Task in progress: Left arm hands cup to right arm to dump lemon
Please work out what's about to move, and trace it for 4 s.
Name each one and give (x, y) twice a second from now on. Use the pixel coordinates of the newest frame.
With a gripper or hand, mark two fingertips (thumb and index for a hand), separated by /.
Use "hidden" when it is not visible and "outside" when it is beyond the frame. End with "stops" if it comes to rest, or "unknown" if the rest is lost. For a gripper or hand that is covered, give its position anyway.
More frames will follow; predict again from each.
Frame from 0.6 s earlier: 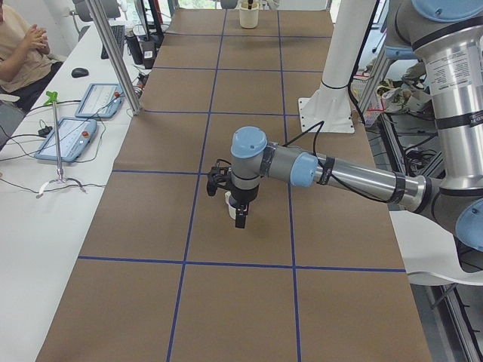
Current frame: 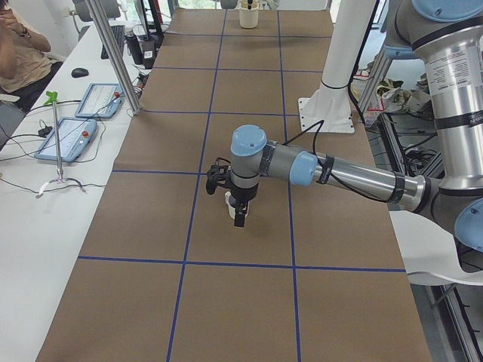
human hand on the left: (11, 15)/(8, 10) (11, 16)/(8, 11) (12, 19)/(8, 14) (23, 38)/(23, 36) (33, 57)/(38, 58) (40, 73)/(48, 76) (39, 84)/(46, 82) (37, 94)/(44, 88) (41, 95)/(48, 90)
human hand on the right: (13, 14)/(6, 12) (12, 15)/(5, 14) (12, 17)/(5, 17) (27, 37)/(21, 39) (42, 57)/(38, 61) (53, 71)/(50, 77) outside outside (79, 42)/(86, 37)
robot's left gripper: (239, 225)/(243, 202) (240, 225)/(244, 202) (239, 227)/(243, 204) (231, 235)/(235, 211) (233, 240)/(237, 216) (233, 248)/(237, 222) (231, 243)/(236, 218) (232, 236)/(238, 211) (232, 233)/(238, 208)

